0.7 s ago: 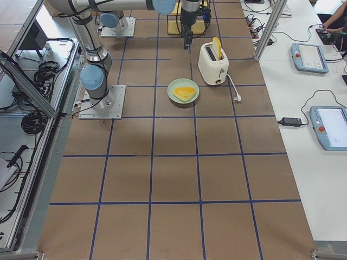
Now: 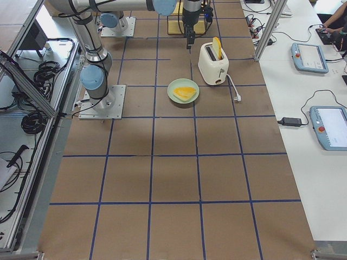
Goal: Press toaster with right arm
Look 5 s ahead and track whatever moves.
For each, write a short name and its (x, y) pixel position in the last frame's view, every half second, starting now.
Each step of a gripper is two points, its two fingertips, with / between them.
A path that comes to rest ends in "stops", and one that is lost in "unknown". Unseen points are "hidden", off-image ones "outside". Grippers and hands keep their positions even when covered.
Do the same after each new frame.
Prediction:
black robot gripper: (188, 49)/(189, 49) (200, 52)/(201, 52) (211, 55)/(212, 55) (220, 62)/(221, 62) (223, 68)/(224, 68) (223, 69)/(224, 69) (223, 70)/(224, 70) (223, 72)/(224, 72) (222, 73)/(224, 73) (222, 75)/(223, 75) (223, 76)/(224, 76)

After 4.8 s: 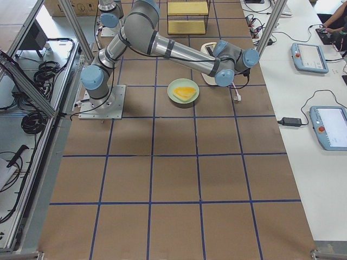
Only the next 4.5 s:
black robot gripper: (222, 77)/(223, 77) (225, 75)/(226, 75) (227, 73)/(228, 73) (235, 66)/(236, 66) (234, 60)/(236, 60) (217, 55)/(219, 55) (200, 50)/(202, 50) (192, 49)/(194, 49) (190, 52)/(191, 52) (187, 54)/(188, 54)

